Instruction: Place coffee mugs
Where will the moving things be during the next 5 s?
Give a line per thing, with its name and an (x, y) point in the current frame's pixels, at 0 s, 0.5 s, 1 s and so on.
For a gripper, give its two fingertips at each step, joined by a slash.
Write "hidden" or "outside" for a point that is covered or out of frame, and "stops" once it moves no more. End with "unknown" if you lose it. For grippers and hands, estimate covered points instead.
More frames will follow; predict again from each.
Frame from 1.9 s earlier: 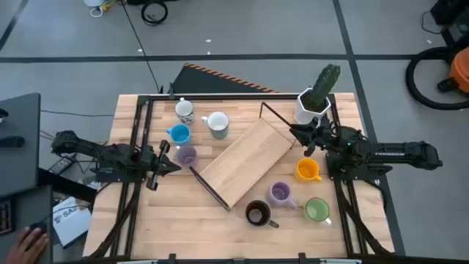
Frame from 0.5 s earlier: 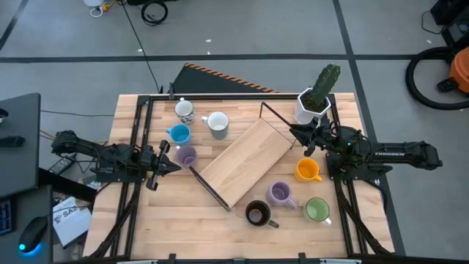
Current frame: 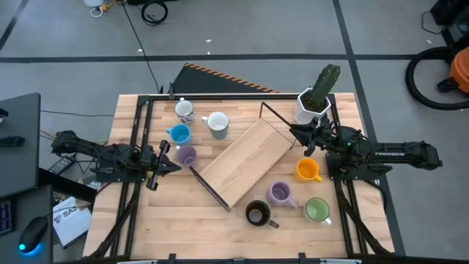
robot's left gripper: (181, 168)/(181, 168) (181, 168)/(181, 168) (174, 162)/(174, 162) (179, 139)/(179, 140) (192, 134)/(192, 134) (208, 129)/(208, 129) (216, 127)/(217, 128) (224, 124)/(227, 129) (221, 128)/(224, 133) (222, 134)/(222, 135) (232, 126)/(232, 127)
robot's right gripper: (289, 129)/(290, 125) (289, 129)/(290, 125) (289, 129)/(290, 125) (289, 130)/(289, 127) (286, 139)/(286, 135) (289, 142)/(287, 136) (280, 144)/(280, 138) stops

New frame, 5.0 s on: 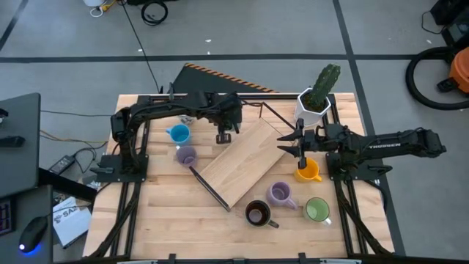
robot's left gripper: (232, 126)/(232, 127) (252, 135)/(252, 136) (255, 135)/(255, 136) (255, 133)/(255, 135) (258, 131)/(257, 138) (263, 126)/(262, 135) (243, 126)/(242, 135) (238, 126)/(238, 132) (244, 126)/(246, 132) (232, 124)/(234, 130) (202, 110)/(205, 115)

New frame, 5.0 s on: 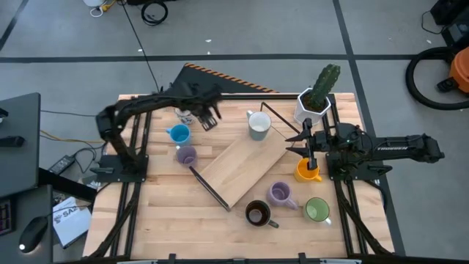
robot's left gripper: (202, 110)/(205, 115) (189, 109)/(196, 114) (188, 113)/(194, 117) (194, 118)/(195, 118) (222, 126)/(222, 126) (236, 147)/(236, 147) (240, 156)/(240, 156) (244, 152)/(244, 153) (242, 144)/(242, 145) (246, 143)/(247, 144) (247, 145)/(248, 146)
robot's right gripper: (286, 148)/(285, 141) (285, 148)/(285, 141) (285, 148)/(285, 141) (285, 147)/(285, 140) (285, 145)/(285, 138) (286, 141)/(286, 134) (283, 141)/(283, 134) stops

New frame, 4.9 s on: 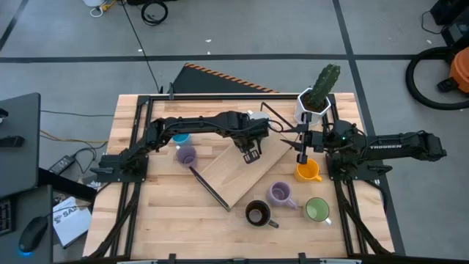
blue mug: (180, 135) (180, 135) (180, 135) (180, 135) (180, 135) (180, 135) (180, 135) (181, 135) (184, 133) (194, 129) (212, 141)
robot's left gripper: (247, 145)/(247, 146) (247, 144)/(248, 147) (244, 140)/(247, 146) (221, 134)/(224, 140) (190, 127)/(195, 131) (186, 134)/(192, 137) (187, 138)/(193, 140) (189, 140)/(193, 142) (193, 140)/(193, 140) (204, 133)/(205, 133) (212, 149)/(212, 150)

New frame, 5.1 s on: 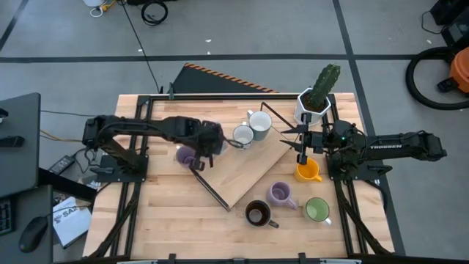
blue mug: (215, 144) (218, 146) (220, 148) (221, 151) (223, 151) (226, 151) (226, 151) (226, 150) hidden hidden hidden
robot's left gripper: (212, 149)/(212, 150) (217, 154)/(217, 155) (225, 156)/(226, 157) (227, 157)/(228, 158) (231, 157)/(232, 158) (233, 157)/(234, 159) (232, 156)/(236, 161) (229, 151)/(232, 158) (227, 142)/(229, 150) (222, 145)/(224, 153) (216, 145)/(218, 153)

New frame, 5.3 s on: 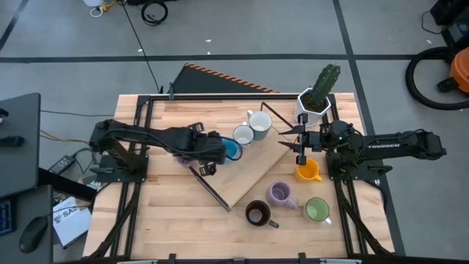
robot's left gripper: (208, 144)/(210, 152) (192, 147)/(195, 154) (198, 136)/(201, 141) (204, 120)/(207, 126) stops
robot's right gripper: (278, 141)/(278, 134) (278, 141)/(278, 134) (278, 140)/(278, 133) (268, 135)/(269, 129) (273, 147)/(276, 141) (289, 172)/(292, 168) (302, 175)/(305, 171) (303, 176)/(308, 171) (304, 179)/(308, 173) (294, 177)/(300, 172) (298, 179)/(303, 174)

